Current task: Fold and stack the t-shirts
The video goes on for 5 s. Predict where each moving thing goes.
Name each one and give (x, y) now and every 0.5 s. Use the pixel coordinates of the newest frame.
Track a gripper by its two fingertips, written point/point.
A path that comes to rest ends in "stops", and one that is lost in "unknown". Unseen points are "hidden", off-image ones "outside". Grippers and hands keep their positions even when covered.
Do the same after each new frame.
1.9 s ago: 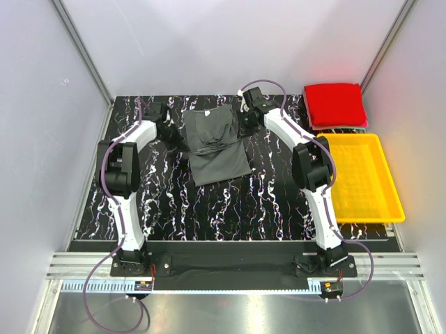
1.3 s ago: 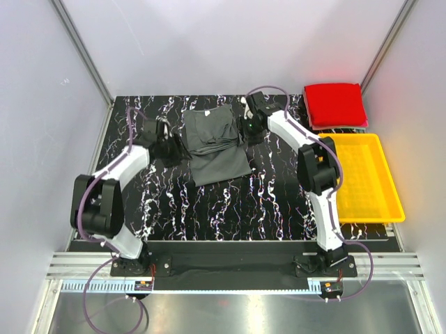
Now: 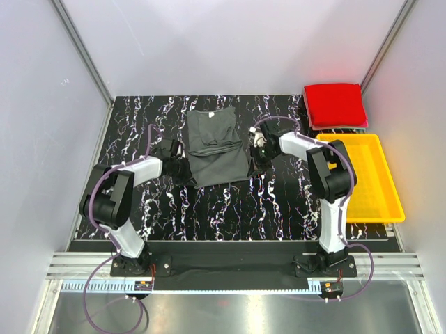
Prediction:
dark grey t-shirt: (217, 148) (223, 173) stops
robot's left gripper: (197, 184)/(197, 184) (194, 213)/(197, 212) (191, 191)/(196, 190) (197, 185)/(201, 185) (197, 170)/(201, 169) (189, 164)/(193, 163) (187, 173)/(192, 171) (186, 173)/(195, 171) (193, 179)/(200, 177) (198, 176)/(200, 175) (192, 172)/(200, 170)
robot's right gripper: (249, 177)/(249, 177) (253, 210)/(254, 210) (257, 191)/(259, 191) (239, 187)/(239, 187) (235, 183)/(235, 183) (234, 181)/(234, 181) (236, 170)/(236, 170) (236, 164)/(244, 163) (248, 174)/(258, 175) (248, 174)/(251, 174) (248, 172)/(253, 173)

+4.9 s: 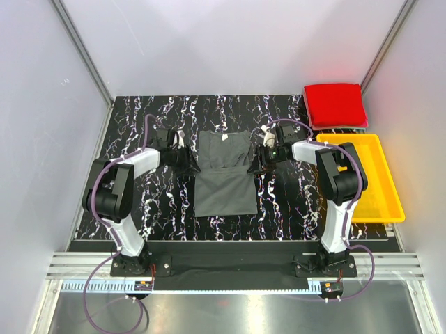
robot's left gripper: (193, 174)/(200, 171) (185, 179)/(194, 176) (190, 209)/(201, 205) (193, 212)/(202, 209) (192, 215)/(201, 212) (194, 216)/(201, 213) (195, 216)/(201, 214) (197, 215)/(202, 213) (198, 215)/(200, 214) stops
robot's right gripper: (248, 173)/(253, 173) (253, 179)/(263, 182) (258, 200)/(268, 205) (252, 204)/(259, 208) (250, 206)/(257, 210) (251, 207)/(258, 211) (252, 207)/(259, 211) (252, 208)/(260, 212) (252, 208)/(259, 212) (251, 209)/(258, 213) (257, 214)/(257, 214)

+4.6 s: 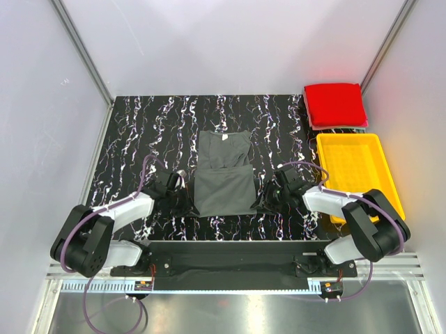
dark grey t-shirt: (225, 174) (229, 178) (233, 182) (236, 179) (235, 162) (236, 149) (240, 147) (241, 146) (244, 145) stops
robot's left gripper: (199, 214)/(199, 214) (199, 217)/(199, 217) (201, 219)/(201, 219) (203, 194)/(203, 194) (203, 153)/(203, 153) (213, 121)/(214, 120) (209, 122)/(212, 119) (223, 138)/(226, 137) (219, 146)/(223, 145) (217, 149)/(221, 148) (215, 151)/(220, 150)
robot's right gripper: (252, 209)/(257, 213) (261, 219)/(261, 219) (268, 226)/(268, 226) (269, 208)/(269, 208) (268, 164)/(268, 164) (267, 136)/(268, 136) (264, 131)/(278, 137) (262, 138)/(274, 142) (267, 133)/(277, 139) (267, 144)/(276, 150) (267, 163)/(267, 163)

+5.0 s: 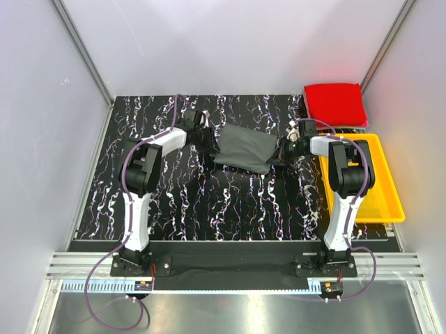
robot's left gripper: (214, 152)/(219, 150) (213, 143)/(218, 142) (221, 169)/(226, 168) (218, 169)/(223, 168) (224, 153)/(229, 152) (220, 161)/(225, 160) (217, 159)/(223, 159) (225, 159)/(231, 158) (216, 157)/(225, 156) (202, 156)/(209, 155) (201, 156)/(209, 156)
robot's right gripper: (267, 163)/(268, 164) (268, 156)/(276, 161) (268, 140)/(276, 144) (272, 143)/(276, 145) (272, 139)/(272, 139) (260, 166)/(260, 166) (258, 157)/(258, 157) (253, 173)/(253, 173) (260, 150)/(273, 156) (265, 142)/(279, 148) (273, 143)/(276, 144)

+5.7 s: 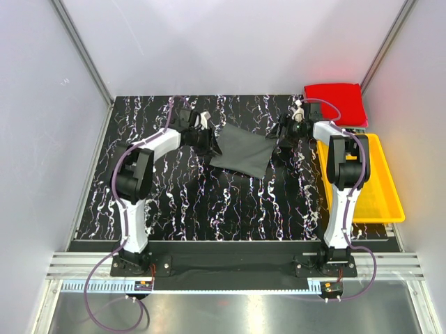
dark grey t-shirt: (242, 150) (242, 150) (242, 150) (242, 150) (243, 151) (252, 144) (264, 133) (302, 119) (318, 110) (325, 107) (329, 105)
robot's left gripper: (215, 155)/(221, 154) (216, 160)/(222, 159) (216, 160)/(222, 159) (216, 160)/(222, 159) (213, 163)/(219, 161) (213, 155)/(220, 154) (212, 169)/(219, 167) (214, 170)/(220, 169) (215, 170)/(222, 169) stops
robot's right gripper: (267, 138)/(278, 145) (267, 135)/(279, 142) (264, 137)/(276, 144) (262, 141)/(271, 148) (268, 150)/(268, 150) (273, 134)/(273, 134) (282, 120)/(282, 120) (311, 103)/(311, 103) (333, 94)/(333, 94) (349, 92)/(349, 92) (352, 89)/(352, 89)

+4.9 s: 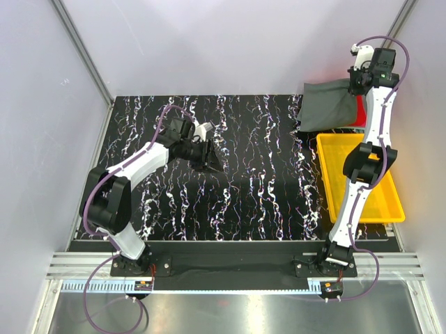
dark grey t-shirt: (328, 106) (336, 104) (337, 100) (336, 104) (336, 106) stops
robot's right gripper: (352, 89)/(352, 89) (363, 89)/(363, 89) (363, 82)/(363, 82) (350, 89)/(364, 88) (347, 83)/(361, 83) (302, 83)/(318, 80) (311, 85)/(319, 83) (313, 89)/(313, 89) (308, 87)/(308, 87) (308, 86)/(321, 83) (356, 75)/(356, 75)

